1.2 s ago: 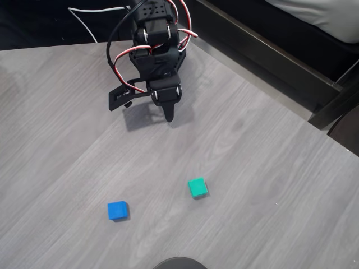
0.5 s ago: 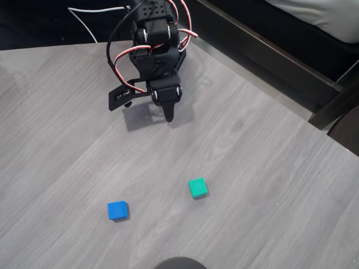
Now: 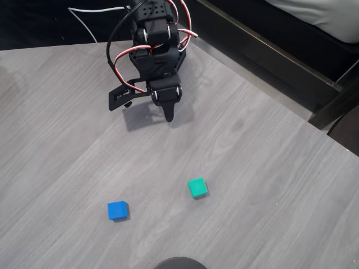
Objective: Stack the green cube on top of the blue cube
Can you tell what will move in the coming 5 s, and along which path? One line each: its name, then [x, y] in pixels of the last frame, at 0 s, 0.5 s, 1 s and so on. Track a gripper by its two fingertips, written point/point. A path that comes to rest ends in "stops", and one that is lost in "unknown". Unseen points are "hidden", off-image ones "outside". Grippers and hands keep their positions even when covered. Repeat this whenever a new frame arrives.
green cube: [197, 188] [197, 188] [197, 188] [197, 188] [197, 188] [197, 188] hidden [117, 188] [111, 197] [111, 203] [114, 205]
gripper: [168, 119]/[168, 119] [168, 119]/[168, 119] [166, 121]/[166, 121] [171, 134]/[180, 163] [187, 163]/[199, 198] [192, 171]/[204, 205] [176, 180]/[179, 189] [115, 181]/[115, 191] [111, 192]/[111, 202] [113, 199]/[113, 208] [114, 201]/[114, 211]

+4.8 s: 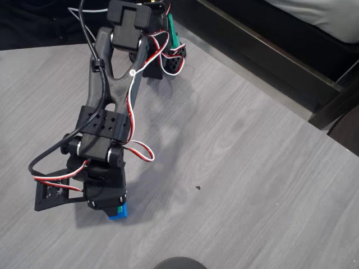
gripper: [114, 200]/[115, 209] [117, 202]/[118, 212] [117, 202]/[117, 212] [115, 201]/[115, 212] [115, 201]/[116, 236] [111, 185]/[111, 223] [153, 119]/[161, 136] [163, 116]/[163, 116] [165, 118]/[165, 118] stops

